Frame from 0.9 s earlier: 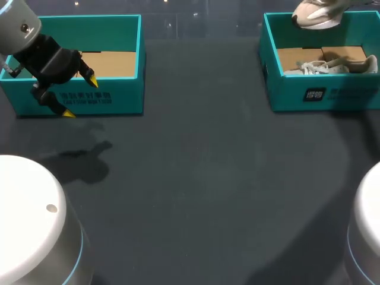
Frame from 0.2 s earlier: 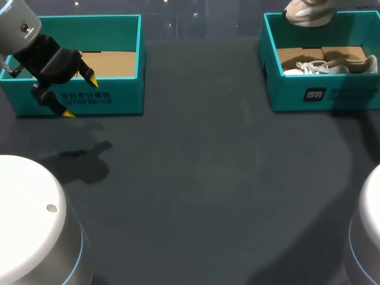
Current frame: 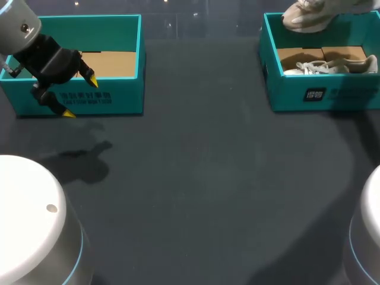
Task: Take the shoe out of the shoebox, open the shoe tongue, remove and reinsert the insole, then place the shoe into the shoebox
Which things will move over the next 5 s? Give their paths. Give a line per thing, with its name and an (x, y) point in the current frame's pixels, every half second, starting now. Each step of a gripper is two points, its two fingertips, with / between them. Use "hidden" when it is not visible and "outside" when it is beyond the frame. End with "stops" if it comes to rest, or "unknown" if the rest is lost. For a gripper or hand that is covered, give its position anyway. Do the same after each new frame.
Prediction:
white sneaker: (328, 6) (331, 9) (332, 13) (331, 16) (329, 20) (328, 25) (327, 30) (327, 34) (326, 38) (325, 42) (324, 44)
robot's right gripper: outside outside outside (376, 1)/outside (373, 9)/(379, 7) (369, 18)/(373, 17) (369, 24)/(373, 22) (366, 29)/(371, 28) (365, 35)/(370, 34) (365, 38)/(369, 37) (362, 41)/(367, 40)

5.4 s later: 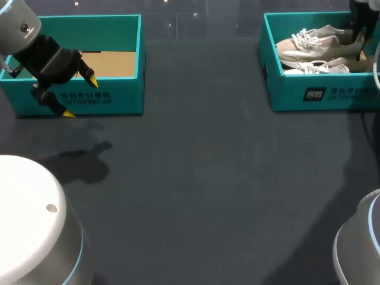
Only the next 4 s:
robot's left gripper: (94, 89)/(74, 115) (94, 89)/(74, 115) (94, 89)/(74, 115) (94, 89)/(74, 115) (94, 89)/(74, 115) (94, 89)/(74, 115) (69, 70)/(60, 97) (39, 66)/(44, 90) (7, 64)/(27, 81)
robot's right gripper: (359, 46)/(363, 45) (357, 46)/(362, 46) (352, 46)/(365, 44) (347, 38)/(371, 34) (346, 20)/(375, 16) (344, 13)/(375, 7) (339, 20)/(371, 13) (334, 30)/(366, 23) (335, 32)/(367, 25)

